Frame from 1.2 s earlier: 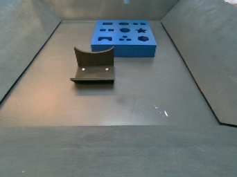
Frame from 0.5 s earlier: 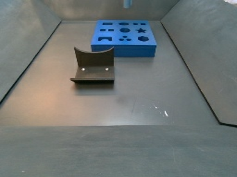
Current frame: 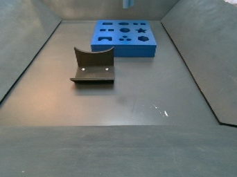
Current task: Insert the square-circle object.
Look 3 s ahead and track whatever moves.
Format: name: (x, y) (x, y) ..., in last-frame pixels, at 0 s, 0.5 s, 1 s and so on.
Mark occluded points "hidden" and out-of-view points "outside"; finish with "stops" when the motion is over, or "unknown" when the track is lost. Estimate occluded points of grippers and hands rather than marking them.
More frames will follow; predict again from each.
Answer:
light blue square-circle peg: (129, 4) (130, 4) (131, 8) (132, 10) (137, 10) (140, 10) (140, 10)

